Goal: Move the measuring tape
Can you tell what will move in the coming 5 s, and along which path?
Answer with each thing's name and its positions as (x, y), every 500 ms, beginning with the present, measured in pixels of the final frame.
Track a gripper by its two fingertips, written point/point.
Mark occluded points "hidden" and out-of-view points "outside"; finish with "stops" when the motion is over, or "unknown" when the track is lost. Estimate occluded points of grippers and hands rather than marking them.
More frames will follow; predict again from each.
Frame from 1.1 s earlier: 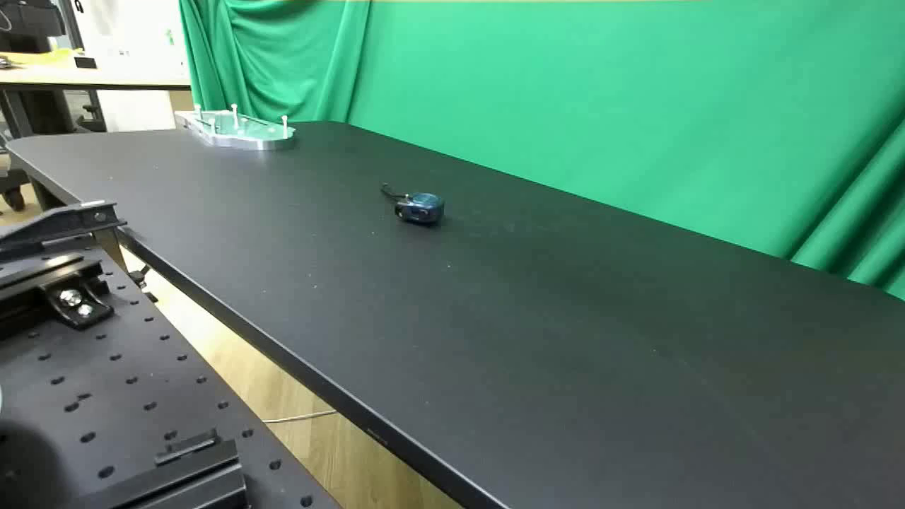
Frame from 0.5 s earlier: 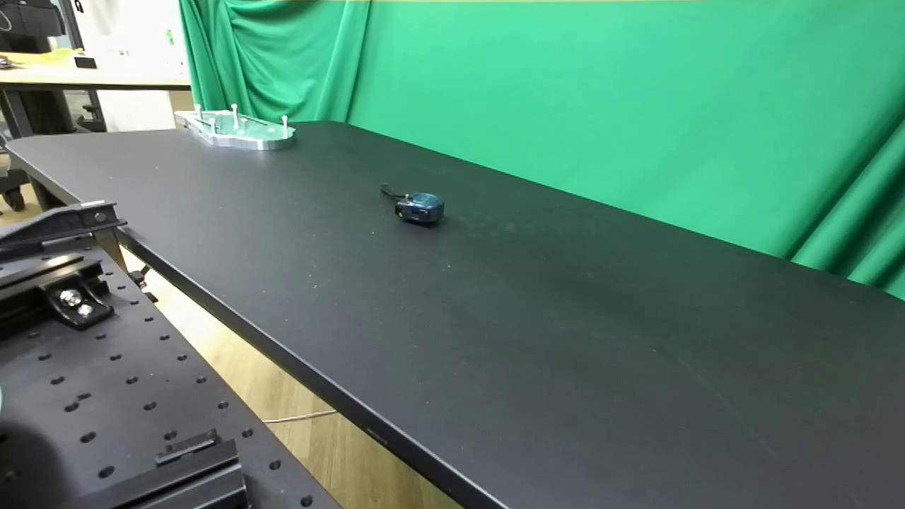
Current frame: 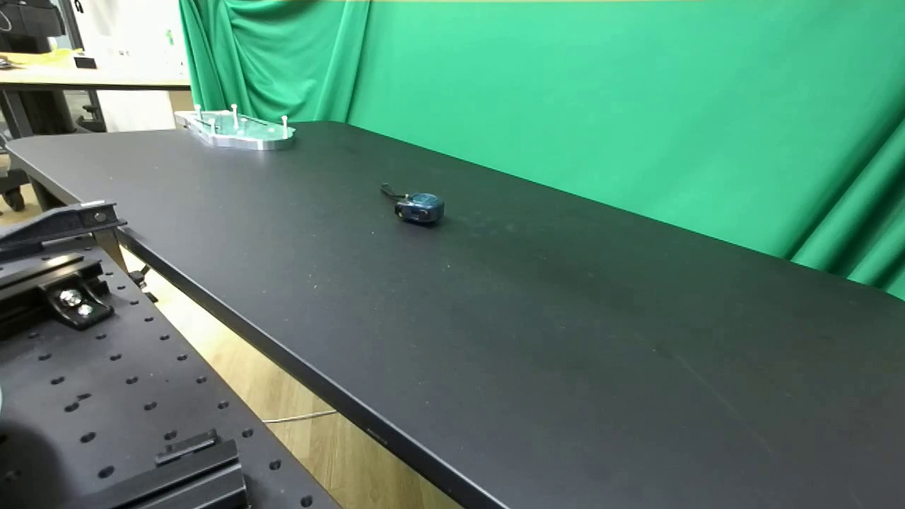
dark blue measuring tape: (420, 209) (420, 209) (420, 209) (420, 209) (420, 209) (420, 209) (420, 209) (420, 209) (427, 207) (434, 205) (452, 199)
gripper: outside (532, 66)/(453, 73) (480, 128)/(425, 116) (475, 136)/(420, 127) (456, 155)/(401, 150) (458, 176)/(402, 169) (450, 197)/(395, 188) (453, 203)/(400, 193) (448, 210)/(412, 203) (458, 205)/(422, 198) (484, 199)/(447, 190)

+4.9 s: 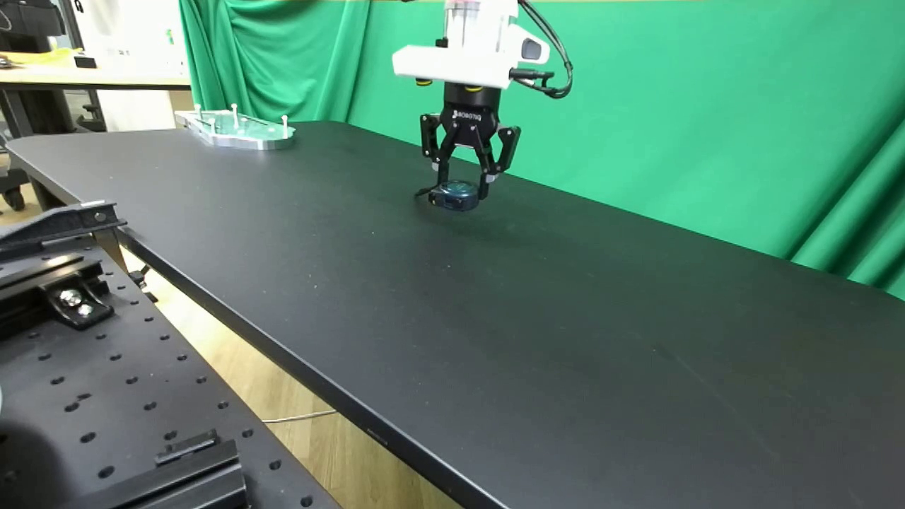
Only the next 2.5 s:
dark blue measuring tape: (454, 197) (447, 206) (434, 228) (430, 233) stops
gripper: (480, 198)/(444, 189) (476, 207)/(437, 198) (466, 229)/(426, 218) (468, 231)/(418, 216) (471, 223)/(414, 207) unknown

